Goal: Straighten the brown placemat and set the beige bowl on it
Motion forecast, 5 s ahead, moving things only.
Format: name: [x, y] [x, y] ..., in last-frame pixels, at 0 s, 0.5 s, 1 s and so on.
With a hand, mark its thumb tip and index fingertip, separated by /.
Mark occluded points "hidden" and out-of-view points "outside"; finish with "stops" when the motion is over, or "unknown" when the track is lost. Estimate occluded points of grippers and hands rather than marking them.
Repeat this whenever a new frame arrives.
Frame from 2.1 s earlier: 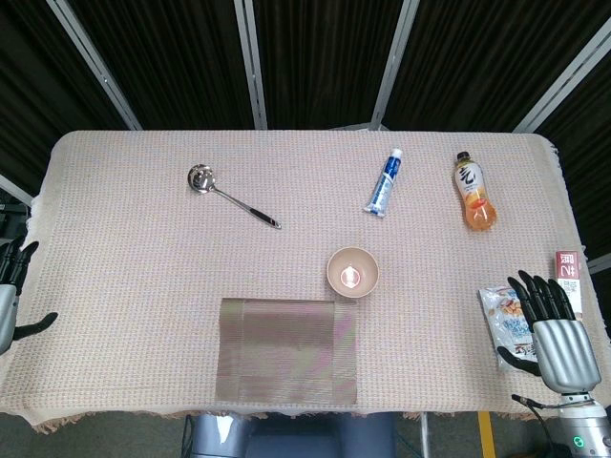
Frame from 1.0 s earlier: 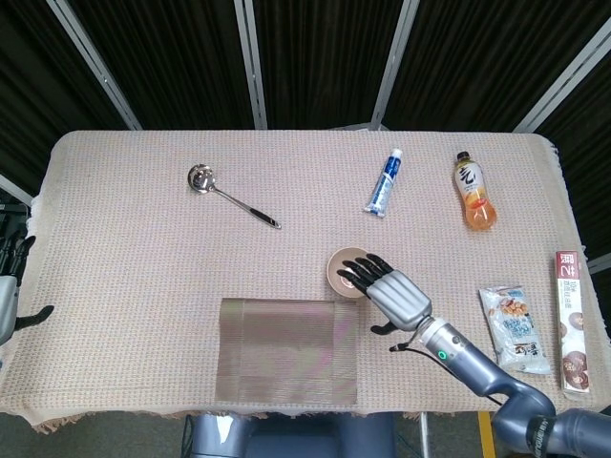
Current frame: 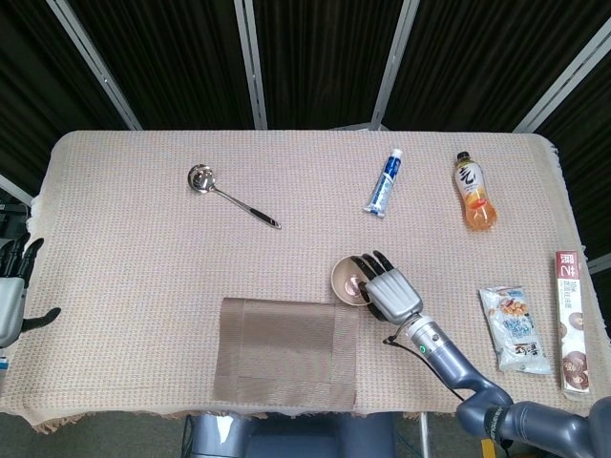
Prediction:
beige bowl: [356, 281] [375, 249] [425, 242] [444, 253] stops
left robot hand: [59, 310]/[42, 239] [58, 310]/[41, 239] [60, 311]/[43, 239] [62, 312]/[44, 240] [98, 319]/[97, 251] [166, 351]/[186, 307] [201, 385]/[230, 360] [203, 396]/[233, 374] [207, 395]/[237, 374] [216, 392]/[242, 374] [222, 392]/[245, 378]
right robot hand: [368, 304]/[361, 285] [385, 277]/[382, 265] [431, 269]/[429, 260] [454, 286]/[445, 240] [487, 307]/[490, 242] [509, 329]/[524, 260] [514, 335]/[533, 266] [517, 334]/[537, 265] stops

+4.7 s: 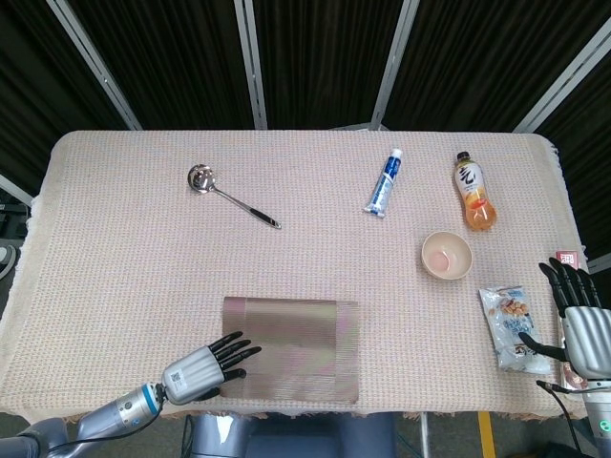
brown placemat: [290, 350] [292, 349] [293, 349] [294, 349] [292, 349] [289, 348] [288, 336] [285, 311] [278, 300] stops
left robot hand: [220, 391]/[244, 374] [224, 393]/[245, 381] [227, 392]/[244, 383] [229, 390]/[243, 385] [232, 385]/[237, 385] [238, 348]/[244, 346] [246, 281]/[250, 278] [224, 228]/[227, 223] [182, 226]/[175, 186] [126, 244]/[110, 178] [76, 273]/[51, 200]
right robot hand: [520, 334]/[540, 264] [521, 334]/[541, 264] [521, 334]/[542, 264] [521, 334]/[542, 263] [522, 334]/[544, 263] [522, 334]/[543, 263] [522, 333]/[543, 262] [523, 332]/[544, 261] [516, 335]/[533, 265] [470, 347]/[463, 279] [405, 368]/[369, 318]

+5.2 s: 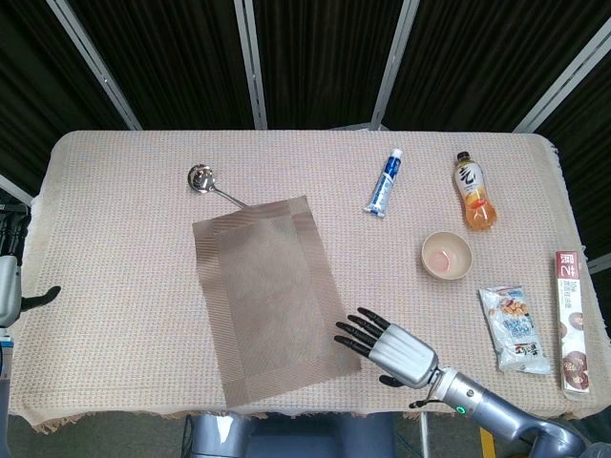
brown placemat: [274, 300] [274, 300] [274, 300] [273, 299] [273, 299] [279, 301] [301, 293] [339, 266] [355, 254] stops
left robot hand: [59, 288]/[30, 212] [63, 290]/[37, 218] [65, 291]/[40, 220] [65, 292]/[41, 221] [67, 292]/[43, 221] [68, 292]/[44, 222] [68, 293]/[44, 223] [66, 292]/[43, 223] [71, 293]/[51, 224] [111, 293]/[106, 230] [192, 300]/[214, 265]
right robot hand: [380, 378]/[335, 338] [366, 378]/[324, 344] [359, 376]/[318, 345] [354, 371]/[314, 338] [344, 360]/[317, 336] [346, 348]/[335, 338] [368, 317]/[360, 308] [389, 255]/[383, 247] [417, 218]/[393, 184] [479, 247]/[480, 184] [507, 325]/[532, 256]

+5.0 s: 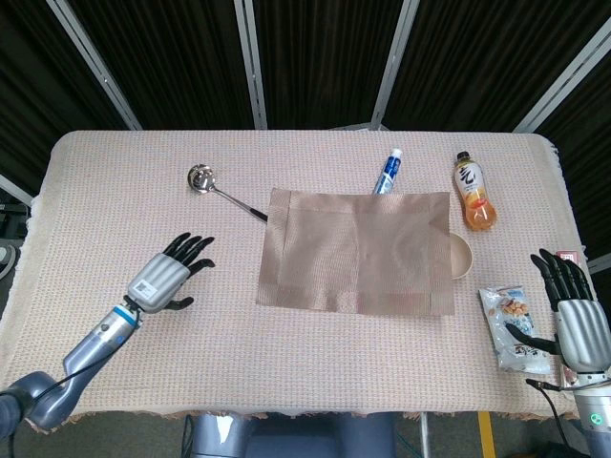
brown placemat: [357, 253] [357, 253] [357, 253] [359, 253] [359, 253] [359, 253] [359, 253] [346, 259] [314, 276] [289, 287] [282, 289]
left robot hand: [192, 300]/[214, 265] [228, 296]/[252, 268] [256, 298]/[281, 272] [261, 297]/[284, 275] [267, 295]/[284, 282] [268, 297]/[279, 290] [270, 297]/[274, 297] [256, 306]/[260, 306] [222, 324]/[226, 323] [194, 335]/[199, 334] [177, 337]/[189, 320]
right robot hand: [507, 325]/[532, 256] [500, 336]/[522, 266] [503, 334]/[527, 264] [505, 333]/[530, 264] [506, 333]/[532, 263] [507, 333]/[535, 262] [508, 332]/[537, 261] [507, 332]/[535, 262] [506, 335]/[534, 263] stops

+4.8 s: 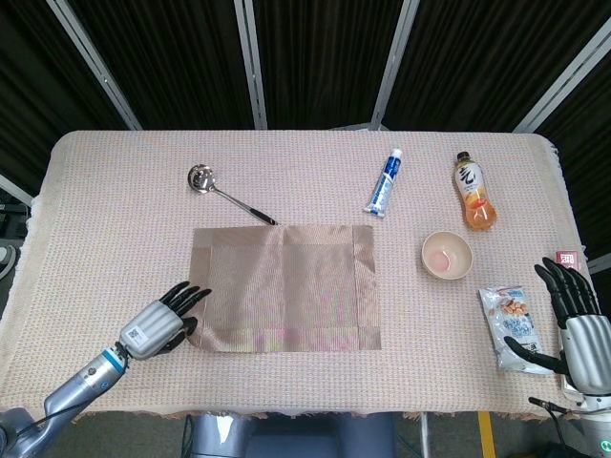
beige bowl: [447, 256] [447, 256] [447, 256] [447, 256] [447, 256] [438, 244] [394, 243] [317, 263] [284, 282] stops
left robot hand: [184, 335]/[189, 333] [167, 341]/[189, 301] [128, 311]/[134, 248] [89, 286]/[72, 215] [77, 281]/[52, 210] [78, 281]/[52, 209] [76, 280]/[49, 209] [69, 280]/[40, 208] [65, 280]/[35, 208] [64, 279]/[34, 207] [61, 280]/[29, 209]
right robot hand: [505, 338]/[536, 266] [504, 338]/[532, 266] [486, 330]/[500, 260] [457, 310]/[455, 260] [444, 294]/[440, 266] [434, 278]/[434, 263] [397, 273]/[396, 265] [332, 288]/[323, 276] [302, 301]/[287, 286] [301, 304]/[275, 281] [329, 297]/[290, 256]

